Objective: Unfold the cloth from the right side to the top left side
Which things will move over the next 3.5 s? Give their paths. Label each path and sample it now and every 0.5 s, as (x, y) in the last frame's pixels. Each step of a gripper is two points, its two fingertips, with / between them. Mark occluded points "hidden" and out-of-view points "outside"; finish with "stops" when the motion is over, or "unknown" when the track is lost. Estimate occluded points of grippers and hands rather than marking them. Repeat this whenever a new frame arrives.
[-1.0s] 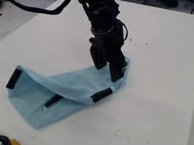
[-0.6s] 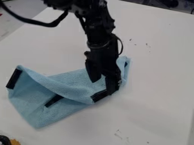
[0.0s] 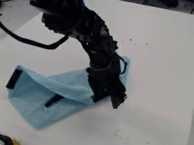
light blue cloth with black tape strips: (65, 92) (65, 92) (65, 90) (66, 87) (66, 83) (66, 79) (67, 77) (67, 75)
black robot gripper: (99, 97)/(115, 108) (101, 96)/(110, 102) (99, 86)/(103, 88) (91, 64)/(94, 65) (77, 52)/(80, 54) (72, 46)/(75, 47) (73, 43)/(76, 44) (74, 41)/(77, 42)

